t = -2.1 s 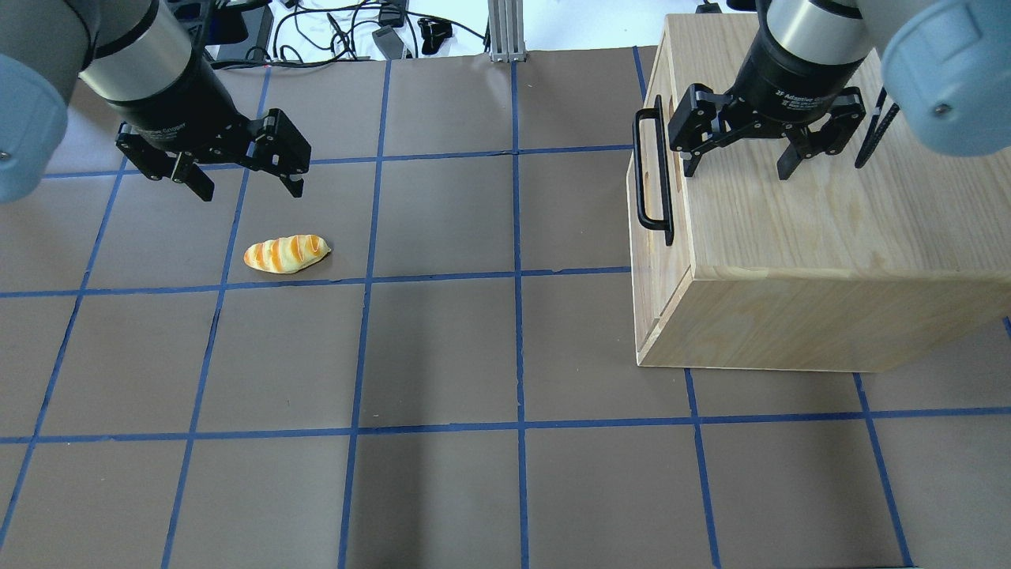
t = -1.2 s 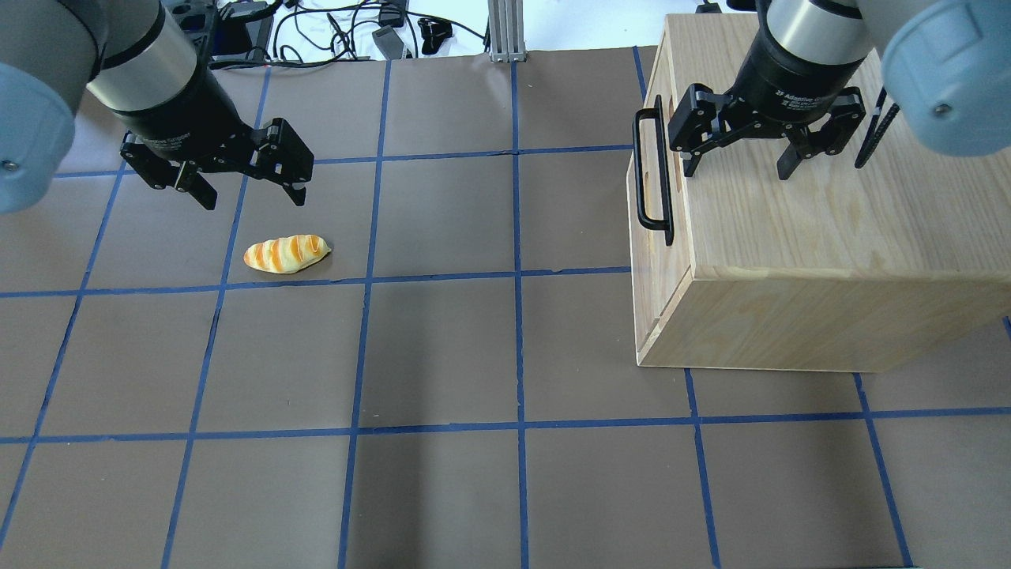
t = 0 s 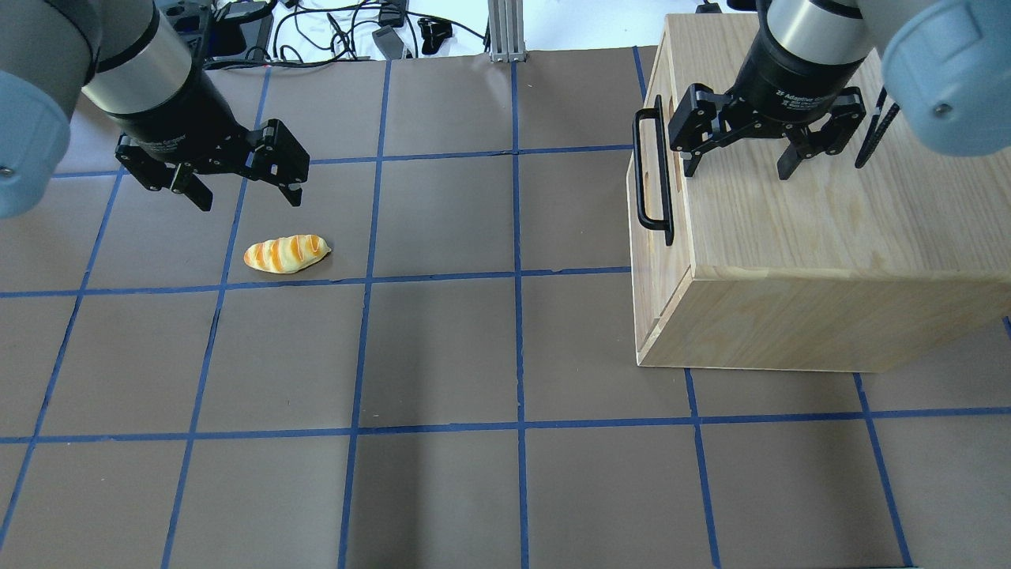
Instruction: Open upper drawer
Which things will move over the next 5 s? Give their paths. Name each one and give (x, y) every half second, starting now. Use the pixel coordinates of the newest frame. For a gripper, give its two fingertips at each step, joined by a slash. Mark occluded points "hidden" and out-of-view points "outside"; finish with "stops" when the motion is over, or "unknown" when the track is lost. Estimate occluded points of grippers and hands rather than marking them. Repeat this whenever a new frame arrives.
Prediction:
robot's left gripper: (214, 204)/(296, 200) (216, 202)/(296, 197) (237, 193)/(313, 186) (293, 173)/(364, 163) (405, 157)/(474, 138) (507, 176)/(573, 148) (548, 182)/(613, 150) (569, 189)/(633, 158) (576, 190)/(642, 158) (586, 201)/(652, 172) (585, 205)/(650, 177)

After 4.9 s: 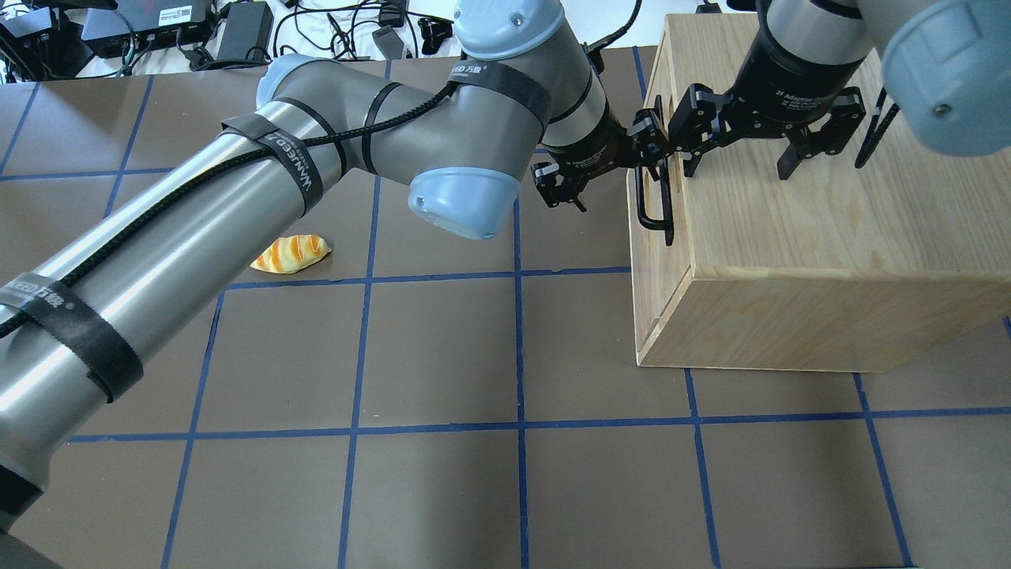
wooden upper drawer with black handle: (758, 171) (758, 171) (756, 171) (754, 171) (742, 171) (731, 171) (711, 171) (684, 171) (653, 171) (631, 170) (604, 169)
robot's left gripper: (586, 205)/(651, 176) (580, 205)/(645, 178) (575, 194)/(640, 167) (570, 188)/(636, 163) (560, 184)/(625, 161) (551, 180)/(617, 158) (528, 170)/(593, 149) (503, 164)/(567, 145) (472, 154)/(536, 138) (446, 147)/(510, 131) (424, 142)/(487, 126)

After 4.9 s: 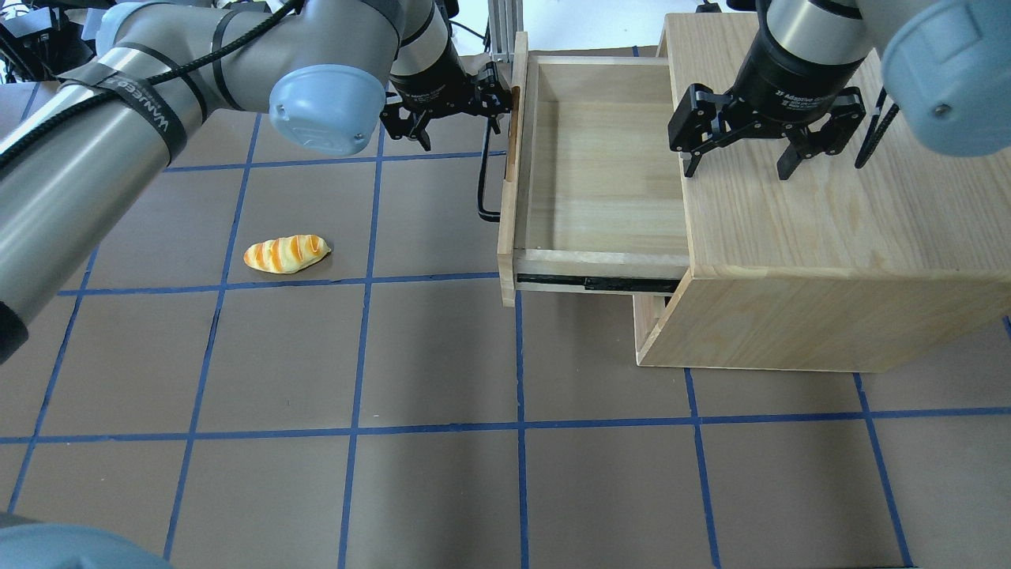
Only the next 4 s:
wooden upper drawer with black handle: (607, 169) (591, 168) stops
robot's left gripper: (428, 143)/(491, 127) (414, 141)/(477, 125) (407, 140)/(470, 124) (401, 135)/(466, 117) (362, 110)/(431, 95) (243, 98)/(317, 94) (174, 136)/(256, 142) (213, 146)/(295, 154) (234, 170)/(313, 177)

